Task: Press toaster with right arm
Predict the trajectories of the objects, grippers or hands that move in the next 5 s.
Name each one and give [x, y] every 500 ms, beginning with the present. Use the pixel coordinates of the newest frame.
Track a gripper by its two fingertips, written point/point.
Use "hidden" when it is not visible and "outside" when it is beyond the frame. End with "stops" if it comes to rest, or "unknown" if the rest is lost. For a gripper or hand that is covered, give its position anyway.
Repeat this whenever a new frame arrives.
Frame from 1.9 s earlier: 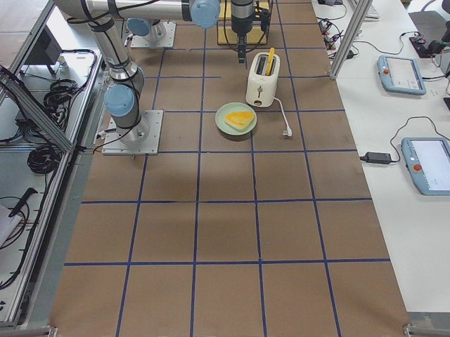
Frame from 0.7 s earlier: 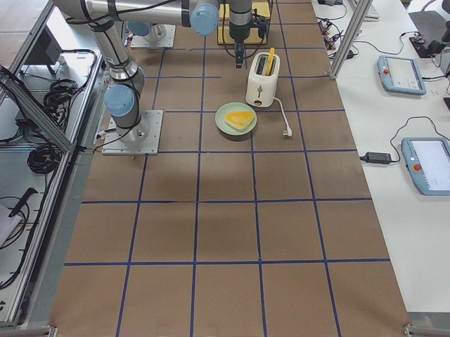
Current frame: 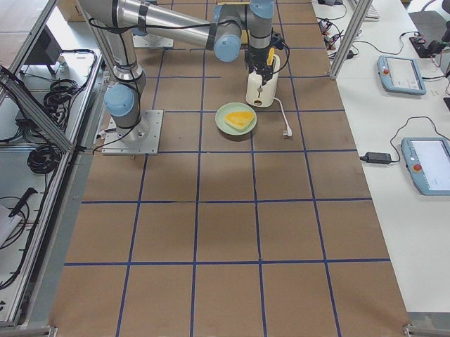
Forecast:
toaster lever: [260, 89] [260, 89] [260, 89] [260, 89] [260, 90] [260, 90] [259, 92] stops
black robot gripper: [264, 85]/[265, 84] [260, 87]/[262, 87] [262, 89]/[263, 89] [262, 91]/[264, 91] [260, 91]/[262, 91] [258, 91]/[260, 91] [256, 94]/[258, 94] [256, 97]/[258, 97] [258, 99]/[260, 99] [257, 101]/[259, 101] [260, 97]/[262, 97]

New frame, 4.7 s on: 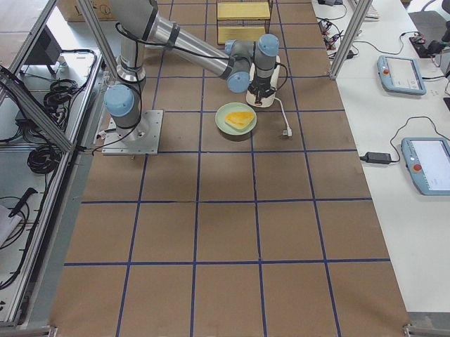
toaster lever: [259, 98] [259, 94] [260, 90] stops
black robot gripper: [257, 101]/[259, 101] [262, 94]/[264, 93] [268, 87]/[270, 86] [263, 80]/[264, 79] [255, 73]/[256, 72] [249, 68]/[250, 66] [247, 66]/[248, 64] [240, 65]/[241, 63] [233, 64]/[233, 62] stops

